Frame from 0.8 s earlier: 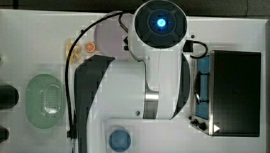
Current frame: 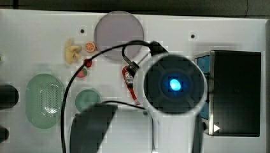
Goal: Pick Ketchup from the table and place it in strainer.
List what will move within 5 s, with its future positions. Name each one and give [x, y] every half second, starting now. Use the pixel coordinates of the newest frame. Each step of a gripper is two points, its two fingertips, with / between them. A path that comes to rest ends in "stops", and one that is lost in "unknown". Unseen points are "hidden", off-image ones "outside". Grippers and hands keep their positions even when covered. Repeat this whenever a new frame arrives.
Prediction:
red ketchup bottle: [132, 84] [132, 84] [132, 84] [132, 84] [133, 83] [133, 81] [124, 80] [91, 78] [49, 95] [39, 99] [45, 99]
gripper: [159, 98]/[138, 77] [152, 88]/[130, 82] [148, 79]/[128, 80] [142, 84]/[125, 86] [142, 88]/[128, 89] [142, 84]/[130, 85] [137, 84]/[122, 87] [99, 80]/[82, 82] [55, 99]/[39, 100] [42, 106]/[27, 105] [52, 107]/[32, 104]

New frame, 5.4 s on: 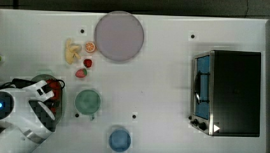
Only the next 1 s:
gripper: [53, 102]/[32, 99] [60, 92]/[36, 81] [107, 85]/[85, 65]

